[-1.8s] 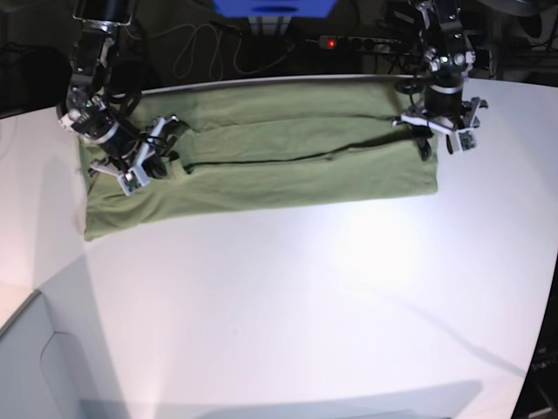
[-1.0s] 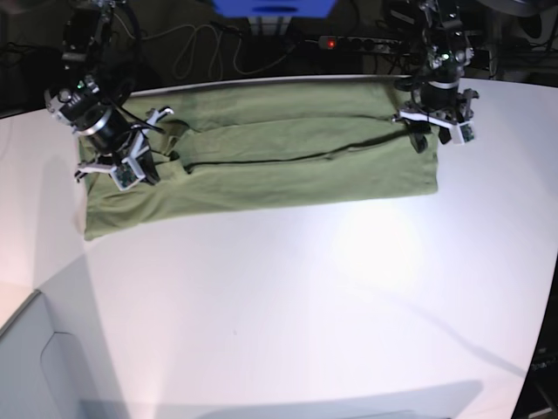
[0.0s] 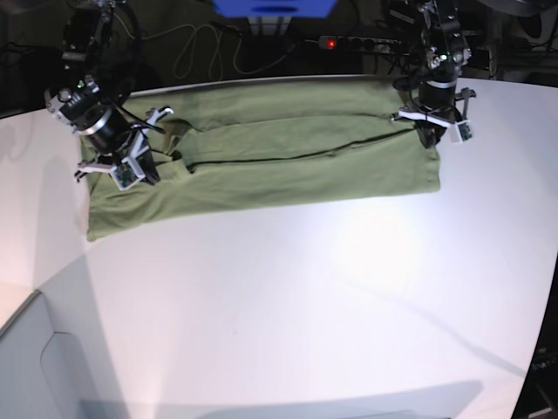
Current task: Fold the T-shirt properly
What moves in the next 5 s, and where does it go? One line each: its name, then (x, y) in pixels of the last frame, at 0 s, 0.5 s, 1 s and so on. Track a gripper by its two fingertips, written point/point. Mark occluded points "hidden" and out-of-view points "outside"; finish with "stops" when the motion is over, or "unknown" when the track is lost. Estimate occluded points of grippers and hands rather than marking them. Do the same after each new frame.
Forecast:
green T-shirt: (255, 152) (246, 154) (238, 156) (229, 158) (223, 158) (216, 159) (212, 160) stops
robot's left gripper: (444, 138)/(442, 139) (455, 162)/(453, 163) (416, 180)/(413, 181) (317, 184)/(313, 184) (260, 188)/(257, 187) (252, 186)/(249, 186) (235, 188)/(232, 187) (253, 202)/(230, 196) (302, 175)/(280, 173) (278, 167)/(258, 163) (236, 144)/(216, 133)
robot's right gripper: (149, 186)/(148, 187) (124, 187)/(123, 187) (131, 181)/(131, 182) (131, 182)/(130, 182) (131, 181)/(130, 181) (129, 181)/(129, 181) (129, 181)/(129, 181) (129, 181)/(129, 181) (134, 182)/(133, 182) stops

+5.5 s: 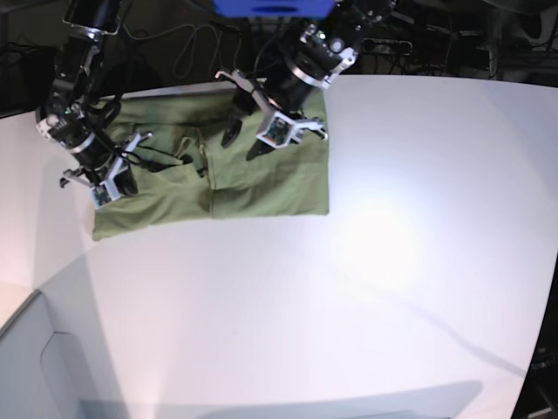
robot's left gripper: (263, 163)/(242, 152) (232, 133)/(215, 121) (243, 139)/(225, 125) (331, 181)/(310, 173) (378, 181)/(358, 181) (379, 169)/(359, 169) stops
robot's right gripper: (127, 196)/(126, 196) (118, 194)/(117, 194) (125, 190)/(93, 198) (114, 175)/(84, 179) (116, 171)/(89, 174) (103, 173)/(102, 173) (100, 187)/(99, 187) (118, 179)/(88, 183) (111, 190)/(77, 195) (125, 180)/(92, 184) (114, 176)/(108, 176)

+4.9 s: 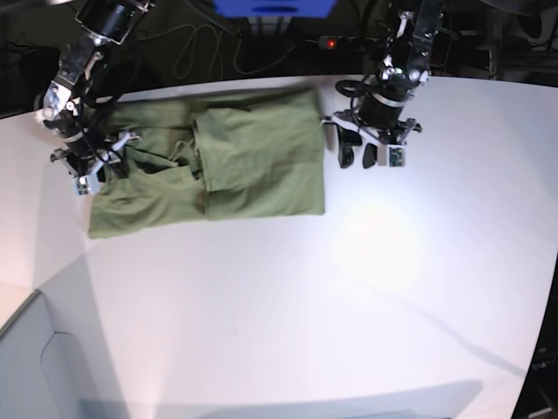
green T-shirt: (208, 159) (202, 159) (222, 161) (254, 157) (265, 159) (280, 159) stops
robot's left gripper: (379, 169)/(360, 169) (374, 173)/(355, 174) (367, 177)/(348, 178) (368, 179)/(349, 179) (373, 177)/(354, 178) (369, 168)/(369, 168) stops
robot's right gripper: (119, 176)/(102, 178) (108, 181)/(106, 181) (169, 209)/(166, 211) (263, 177)/(261, 180) (271, 190)/(270, 193) (293, 183)/(291, 185) (298, 171)/(297, 174) (276, 183)/(274, 185) (298, 168)/(297, 170) (310, 146)/(293, 181) (268, 197)/(240, 230)

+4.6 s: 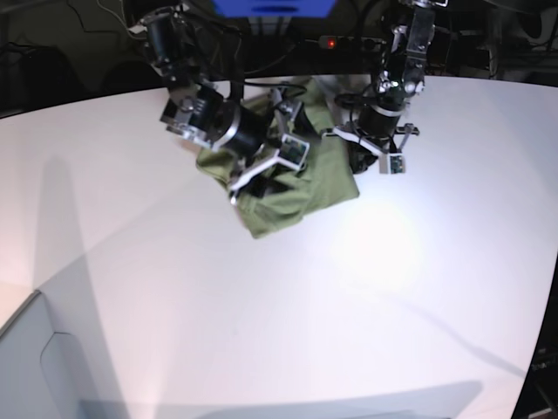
robot's left gripper: (371, 169)/(371, 169) (371, 168)/(371, 168) (371, 168)/(371, 168) (372, 181)/(372, 181) (429, 178)/(429, 178) (457, 170)/(442, 175) (464, 168)/(450, 173) (465, 166)/(450, 172) (462, 153)/(447, 158) stops
robot's right gripper: (310, 154)/(290, 191) (257, 198)/(230, 230) (240, 202)/(239, 203) (255, 169)/(253, 170) (286, 126)/(285, 127) (275, 122)/(252, 160) (294, 80)/(281, 119) (277, 125)/(255, 164) (262, 175)/(233, 204) (249, 189)/(241, 198) (289, 189)/(288, 190)

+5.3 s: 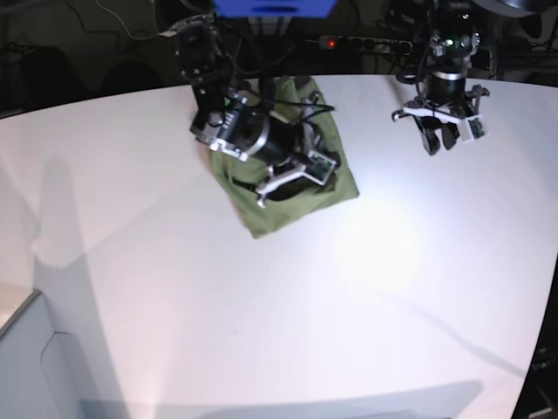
green T-shirt: (282, 157) (288, 155) (292, 156) (296, 157) (299, 158) (299, 158) (299, 158) (299, 157) (300, 155) stops
robot's left gripper: (461, 147)/(446, 151) (459, 140)/(445, 145) (457, 135)/(443, 139) (457, 133)/(443, 137) (419, 135)/(403, 139) (341, 109)/(318, 111) (332, 102)/(310, 104) (314, 104)/(307, 104) (312, 104)/(311, 104) (344, 97)/(344, 97) (358, 85)/(348, 86)
robot's right gripper: (327, 178)/(326, 180) (365, 182)/(365, 183) (369, 194)/(368, 195) (379, 178)/(366, 207) (309, 184)/(287, 211) (265, 178)/(242, 204) (264, 175)/(241, 200) stops

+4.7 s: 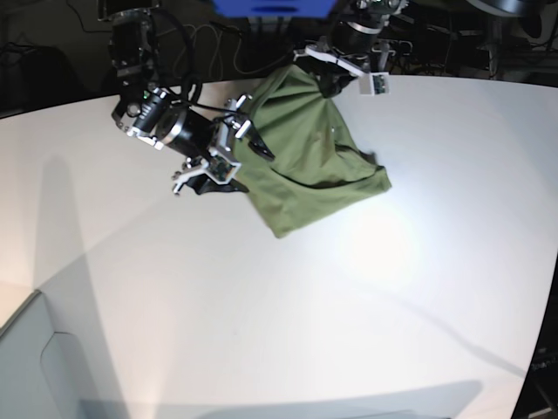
green T-shirt: (302, 152) (299, 151) (296, 152) (289, 158) (283, 164) (262, 172) (235, 192) (209, 189) (200, 181) stops
robot's left gripper: (343, 90)/(343, 90) (369, 83)/(345, 87) (385, 131)/(360, 137) (367, 121)/(349, 125) (351, 149)/(349, 149) (307, 195)/(305, 193) (279, 253)/(278, 252) (208, 235)/(207, 233) (194, 276)/(189, 243) (404, 294)/(375, 273) (513, 177)/(482, 176)
robot's right gripper: (263, 169)/(241, 194) (258, 175)/(235, 200) (206, 179)/(180, 199) (166, 173)/(138, 189) (81, 180)/(50, 186) (53, 162)/(22, 163) (57, 148)/(27, 147) (61, 143)/(31, 142) (74, 140)/(44, 141) (149, 169)/(148, 170) (160, 156)/(159, 156)

